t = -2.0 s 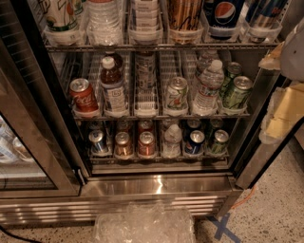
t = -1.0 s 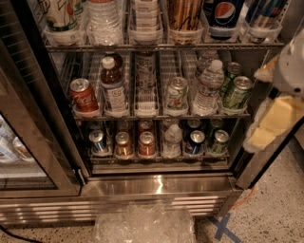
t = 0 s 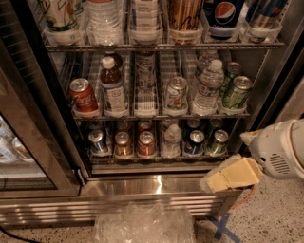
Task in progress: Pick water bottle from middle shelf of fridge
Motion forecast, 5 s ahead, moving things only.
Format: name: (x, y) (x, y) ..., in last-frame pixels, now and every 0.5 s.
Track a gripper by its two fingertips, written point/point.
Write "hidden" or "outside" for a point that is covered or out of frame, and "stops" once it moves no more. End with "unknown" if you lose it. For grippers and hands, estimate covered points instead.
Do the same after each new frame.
robot gripper with yellow fingers: (203, 185)/(242, 136) (202, 183)/(242, 136) (198, 177)/(241, 136) (196, 164)/(243, 129) (194, 152)/(246, 122) (191, 142)/(243, 116) (186, 133)/(229, 115) (187, 125)/(225, 111) (189, 117)/(227, 106) (190, 109)/(230, 100) (188, 107)/(229, 98)

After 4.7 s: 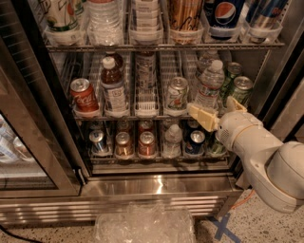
clear water bottle with white cap: (209, 89) (209, 89) (209, 89) (208, 89) (208, 89) (208, 88) (207, 88) (207, 87) (207, 85) (210, 82) (217, 80)
clear water bottle with white cap: (204, 72) (204, 72) (204, 72) (204, 72) (204, 72) (204, 72) (204, 72) (204, 72) (204, 73) (205, 76) (205, 80)
robot gripper with yellow fingers: (189, 107)/(229, 99) (188, 107)/(228, 98) (189, 104)/(225, 96) (191, 99)/(221, 93) (193, 95)/(221, 90) (192, 93)/(221, 89) (191, 91)/(220, 88) (192, 91)/(218, 89) (193, 88)/(219, 86) (196, 85)/(224, 83) (202, 84)/(232, 81)

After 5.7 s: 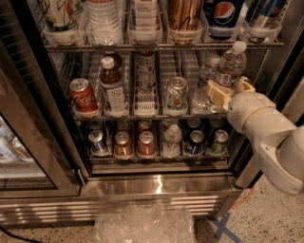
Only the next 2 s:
clear water bottle with white cap: (227, 78) (225, 77) (223, 79) (221, 85) (219, 92)
robot gripper with yellow fingers: (209, 83)/(242, 79) (207, 82)/(240, 79) (206, 84)/(237, 81) (204, 91)/(235, 88) (201, 98)/(233, 95)

